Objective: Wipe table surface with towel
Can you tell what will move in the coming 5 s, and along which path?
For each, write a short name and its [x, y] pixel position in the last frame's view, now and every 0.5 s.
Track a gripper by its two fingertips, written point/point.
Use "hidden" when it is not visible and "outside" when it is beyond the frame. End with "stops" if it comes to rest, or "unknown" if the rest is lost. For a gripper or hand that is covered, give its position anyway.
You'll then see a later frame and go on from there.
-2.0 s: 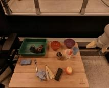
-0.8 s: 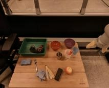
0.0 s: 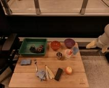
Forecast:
robot's right gripper: [103, 53]/[88, 49] [103, 53]/[88, 49] [93, 55]/[79, 52] [79, 58]/[67, 56] [71, 64]/[59, 62] [71, 65]/[59, 62] [65, 66]/[53, 64] [54, 67]/[42, 66] [46, 69]/[35, 70] [43, 72]/[32, 74] [43, 74]/[32, 75]

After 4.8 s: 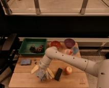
robot's right gripper: [43, 73]/[32, 74] [44, 75]/[32, 76] [45, 75]/[33, 77] [44, 76]/[36, 77] [42, 76]/[40, 76] [41, 76]/[40, 76] [42, 77]/[41, 77] [43, 77]/[41, 77] [43, 77]/[41, 77] [43, 76]/[41, 76] [43, 76]/[41, 76]

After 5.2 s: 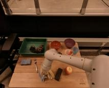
blue-gray towel: [43, 77] [45, 77] [45, 73] [44, 75] [44, 78] [44, 74] [43, 72] [40, 74] [43, 76] [44, 73] [44, 69]
yellow banana peel: [50, 73] [51, 73] [50, 71] [50, 71] [51, 70] [51, 69] stops
robot's right gripper: [43, 76]/[41, 76] [46, 77]/[44, 77] [45, 71]/[43, 71] [43, 74]/[42, 74] [46, 79]/[44, 79] [48, 74]/[46, 74] [42, 71]/[40, 71] [39, 73]/[37, 74] [43, 78]/[41, 79] [45, 71]/[43, 71] [43, 69]/[42, 69]

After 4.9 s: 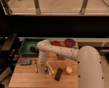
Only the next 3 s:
blue-gray towel: [44, 69] [45, 71] [45, 74] [45, 70] [43, 68] [43, 72] [49, 73]
yellow banana peel: [50, 69] [50, 69] [51, 69] [50, 67] [50, 66] stops
robot's right gripper: [44, 68]/[42, 69] [42, 71]/[40, 71] [45, 73]/[43, 74] [47, 69]/[45, 69] [43, 68]/[41, 68] [44, 72]/[42, 73] [48, 72]/[46, 73]

